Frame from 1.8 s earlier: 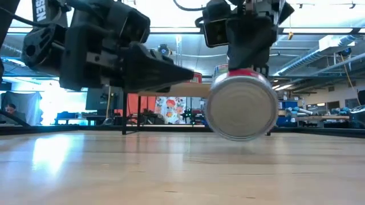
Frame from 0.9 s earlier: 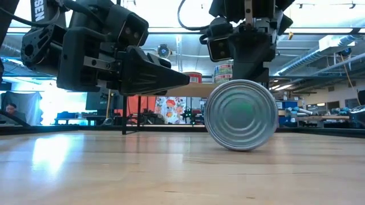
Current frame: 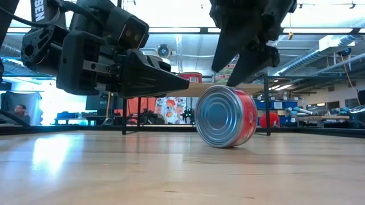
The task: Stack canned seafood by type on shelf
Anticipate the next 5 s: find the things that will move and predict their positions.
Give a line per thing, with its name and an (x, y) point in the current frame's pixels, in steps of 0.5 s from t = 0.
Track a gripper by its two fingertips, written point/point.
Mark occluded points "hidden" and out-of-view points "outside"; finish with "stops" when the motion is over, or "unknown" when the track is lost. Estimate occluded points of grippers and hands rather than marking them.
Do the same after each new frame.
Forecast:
red seafood can: (226, 116) (232, 117) (233, 108) (214, 70) (193, 60) (188, 62) (188, 67) stops
robot's left gripper: (185, 84)/(185, 84) (185, 85)/(185, 85) (185, 88)/(184, 88) (185, 88)/(184, 88) (185, 89)/(184, 89) (185, 89)/(184, 89) (185, 89)/(184, 89) (187, 81)/(187, 81) (192, 65)/(191, 65) (179, 66)/(178, 66) (182, 64)/(182, 64)
robot's right gripper: (215, 70)/(230, 86) (216, 92)/(231, 102) (232, 98)/(237, 102) (209, 47)/(211, 49) (189, 49)/(189, 44) (188, 68)/(188, 61) (186, 69)/(187, 60) (183, 63)/(185, 55) (170, 56)/(170, 56) (177, 71)/(177, 71) (213, 61)/(213, 61)

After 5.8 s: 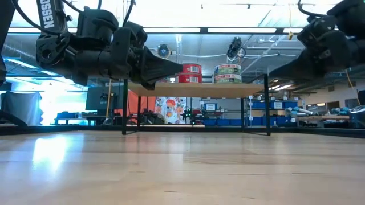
robot's left gripper: (182, 67)/(182, 67) (164, 65)/(164, 65) (130, 70)/(130, 69) (124, 63)/(124, 62) (111, 57)/(111, 56) (109, 47)/(109, 46) (101, 57)/(101, 57) (101, 53)/(101, 53) (102, 60)/(101, 59) stops
robot's right gripper: (267, 75)/(267, 76) (280, 80)/(280, 80) (279, 77)/(279, 77) (277, 77)/(277, 77) (277, 77)/(277, 77) (278, 77)/(278, 77) (276, 70)/(276, 70) (276, 72)/(276, 73) (276, 76)/(276, 76) stops

